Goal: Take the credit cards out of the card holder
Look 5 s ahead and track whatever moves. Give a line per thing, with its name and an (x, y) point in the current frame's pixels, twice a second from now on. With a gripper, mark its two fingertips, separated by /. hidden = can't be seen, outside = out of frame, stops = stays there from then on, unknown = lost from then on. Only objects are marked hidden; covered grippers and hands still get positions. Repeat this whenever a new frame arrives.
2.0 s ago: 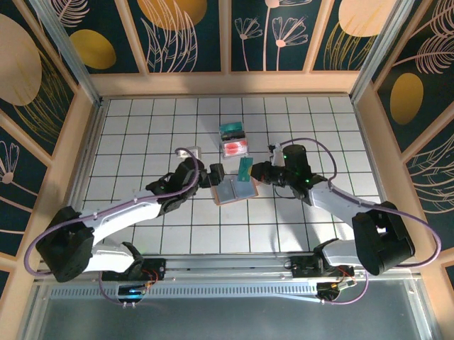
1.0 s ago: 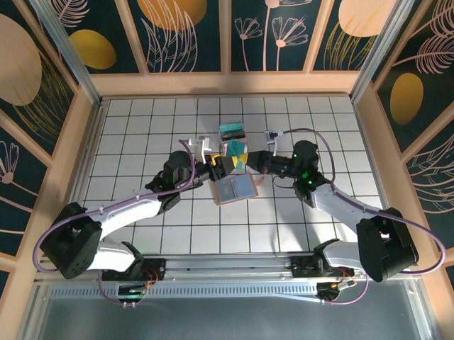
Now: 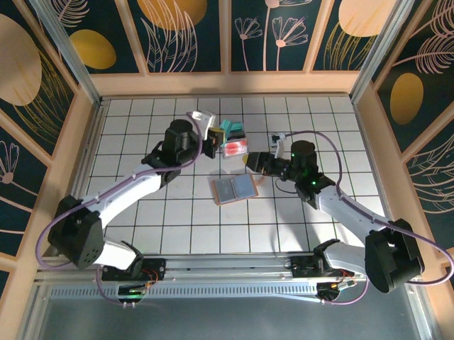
teal credit card: (224, 132) (235, 124) (232, 126) hidden hidden hidden hidden (231, 127) stops
robot's left gripper: (223, 132)/(223, 132) (232, 123)/(232, 123) (231, 121)/(231, 121) (231, 125)/(231, 125) (232, 126)/(232, 126) (231, 127)/(231, 127) (229, 122)/(231, 128) (218, 115)/(223, 123) (179, 129)/(203, 141) (152, 160)/(177, 155) (146, 169)/(169, 159)
robot's right gripper: (244, 158)/(249, 160) (257, 155)/(269, 158) (264, 151)/(279, 157) (265, 151)/(280, 156) (265, 151)/(281, 157) (265, 151)/(281, 157) (265, 151)/(281, 157) (265, 156)/(277, 161) (239, 172)/(251, 172) (222, 188)/(231, 185) (219, 193)/(233, 188)

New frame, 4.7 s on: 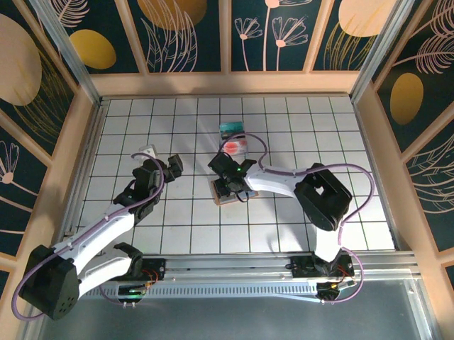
robot's left gripper: (149, 165)/(173, 157) (146, 170)/(169, 159) (146, 169)/(169, 158) (148, 169)/(171, 159) (150, 163)/(174, 154) (152, 163)/(176, 155) (152, 162)/(177, 155) (172, 167)/(197, 165) (183, 177)/(208, 179) (186, 183)/(211, 185) (186, 188)/(210, 190)
robot's right gripper: (221, 191)/(232, 187) (218, 195)/(232, 189) (219, 195)/(231, 191) (219, 194)/(225, 192) (217, 194)/(223, 192) (223, 187)/(231, 185) (234, 188)/(243, 187) (247, 189)/(254, 188) (251, 185)/(257, 185) (242, 177)/(247, 177) (232, 183)/(237, 184)

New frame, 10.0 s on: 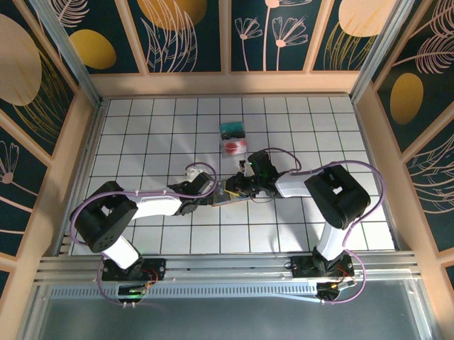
black credit card: (222, 191) (222, 191) (222, 191) (220, 191) (219, 191) (222, 190) (228, 188) (236, 183) (239, 170) (236, 157) (232, 154)
robot's left gripper: (184, 190)/(208, 191) (184, 190)/(208, 191) (184, 190)/(208, 191) (184, 189)/(208, 190) (184, 189)/(208, 190) (184, 189)/(208, 190) (184, 189)/(208, 190) (183, 189)/(208, 190) (185, 175)/(210, 174) (198, 159)/(218, 155) (215, 156)/(225, 155)
robot's right gripper: (225, 189)/(228, 191) (223, 188)/(227, 190) (223, 189)/(228, 192) (222, 190)/(225, 191) (223, 190)/(225, 191) (226, 188)/(227, 188) (234, 188)/(234, 188) (241, 183)/(241, 183) (245, 171)/(245, 171) (242, 158)/(242, 158) (238, 156)/(238, 156)

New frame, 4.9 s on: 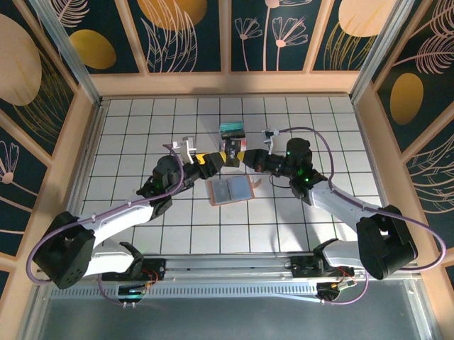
black credit card: (232, 154) (231, 154) (231, 152) (232, 138) (233, 127) (234, 133) stops
robot's left gripper: (213, 154)/(224, 154) (224, 154)/(229, 154) (229, 152)/(229, 152) (227, 144)/(227, 144) (232, 124)/(232, 124) (233, 132)/(233, 132) (234, 129)/(234, 129) (232, 132)/(232, 132) (232, 134)/(232, 134) (231, 133)/(232, 137) (231, 125)/(232, 130)
robot's right gripper: (239, 155)/(239, 155) (237, 155)/(237, 155) (238, 155)/(239, 156) (245, 153)/(253, 154) (260, 152)/(272, 156) (266, 153)/(279, 158) (270, 154)/(283, 159) stops

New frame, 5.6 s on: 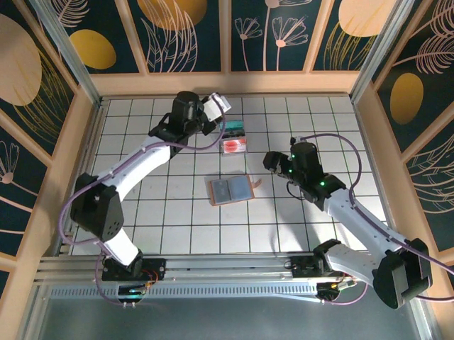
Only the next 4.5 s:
tan card holder with clear sleeves: (231, 190) (231, 190) (231, 190) (231, 190) (231, 190) (228, 192) (224, 195) stops
robot's left gripper: (214, 103)/(221, 112) (175, 127)/(201, 136) (147, 163)/(172, 157) (146, 176)/(169, 166) (147, 179)/(170, 169) (147, 179)/(171, 169) (150, 175)/(173, 166) (151, 172)/(175, 164) (157, 172)/(183, 167) (168, 179)/(194, 177)
robot's right gripper: (267, 157)/(280, 162) (248, 164)/(262, 166) (222, 181)/(234, 179) (216, 193)/(228, 189) (216, 195)/(229, 191) (217, 196)/(227, 193) (217, 196)/(223, 194) (222, 190)/(230, 188) (236, 192)/(242, 191) (243, 188)/(248, 188)

